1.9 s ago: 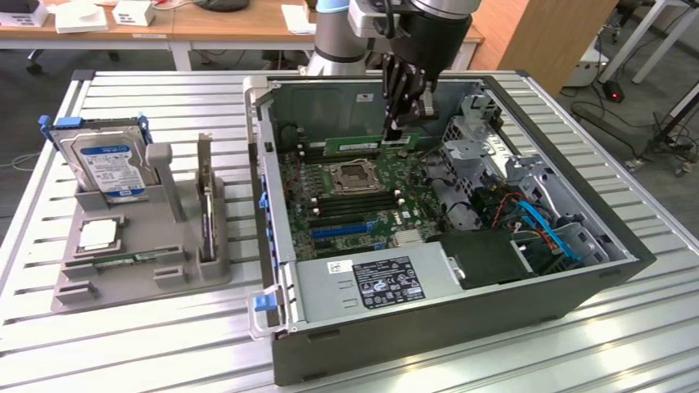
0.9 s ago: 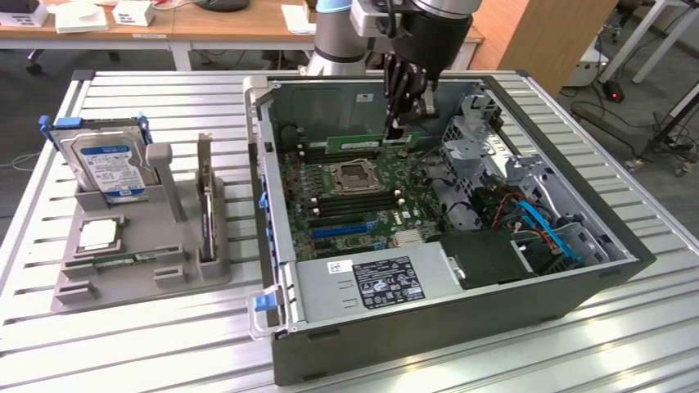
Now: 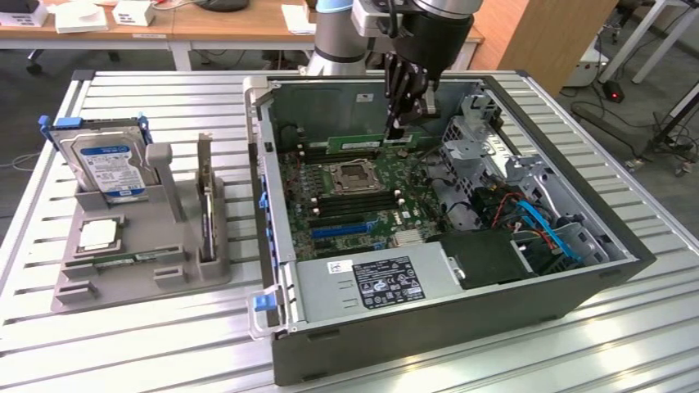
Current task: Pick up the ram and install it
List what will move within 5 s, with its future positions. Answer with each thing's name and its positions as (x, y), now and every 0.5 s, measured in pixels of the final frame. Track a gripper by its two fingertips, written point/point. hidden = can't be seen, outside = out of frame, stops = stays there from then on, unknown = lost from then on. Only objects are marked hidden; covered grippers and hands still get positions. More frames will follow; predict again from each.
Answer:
green RAM stick: (372, 143) (372, 144) (372, 146) (371, 148) (371, 152) (370, 155) (369, 157) (369, 160) (369, 162) stops
gripper: (391, 136)/(391, 136) (391, 136)/(391, 136) (391, 138)/(391, 139) (390, 142)/(390, 142) (389, 146)/(389, 146) (388, 149)/(388, 149) (387, 151)/(387, 151) (387, 153)/(387, 153) stops

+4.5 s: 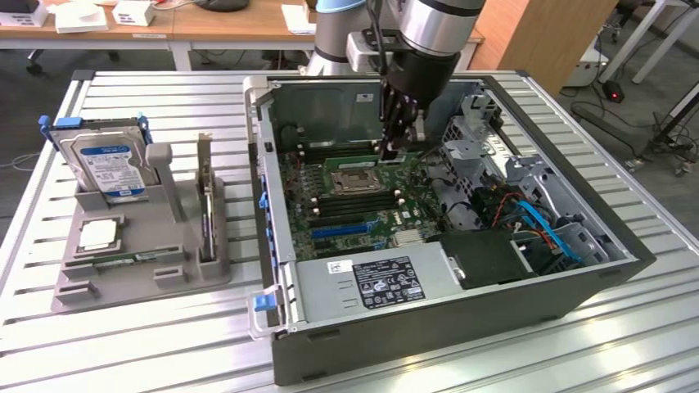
green RAM stick: (368, 164) (368, 165) (367, 167) (366, 169) (366, 170) (366, 172) (365, 174) (365, 176) stops
gripper: (386, 157)/(386, 157) (385, 158)/(385, 158) (385, 160)/(385, 160) (384, 162)/(384, 162) (384, 164)/(384, 164) (383, 165)/(383, 166) (383, 168)/(383, 168) (382, 169)/(382, 170) (381, 171)/(381, 172) stops

